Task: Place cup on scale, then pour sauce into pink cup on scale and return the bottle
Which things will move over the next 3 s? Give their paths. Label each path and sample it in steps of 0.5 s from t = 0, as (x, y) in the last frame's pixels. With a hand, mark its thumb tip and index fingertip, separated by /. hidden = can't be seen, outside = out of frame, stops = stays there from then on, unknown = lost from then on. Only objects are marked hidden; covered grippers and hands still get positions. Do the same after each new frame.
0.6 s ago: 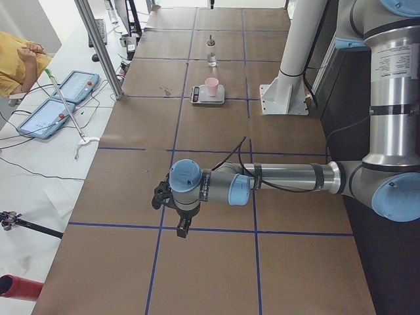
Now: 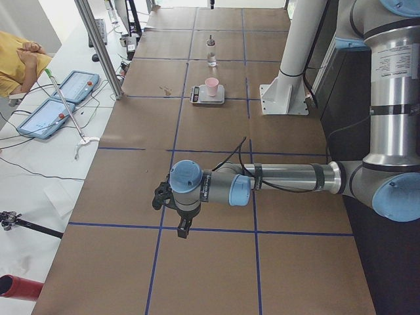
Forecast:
human hand on the right: (24, 45)/(28, 50) (23, 45)/(27, 50) (22, 45)/(26, 50) (23, 45)/(26, 51) (23, 45)/(27, 50) (17, 42)/(17, 47) (14, 41)/(10, 44)

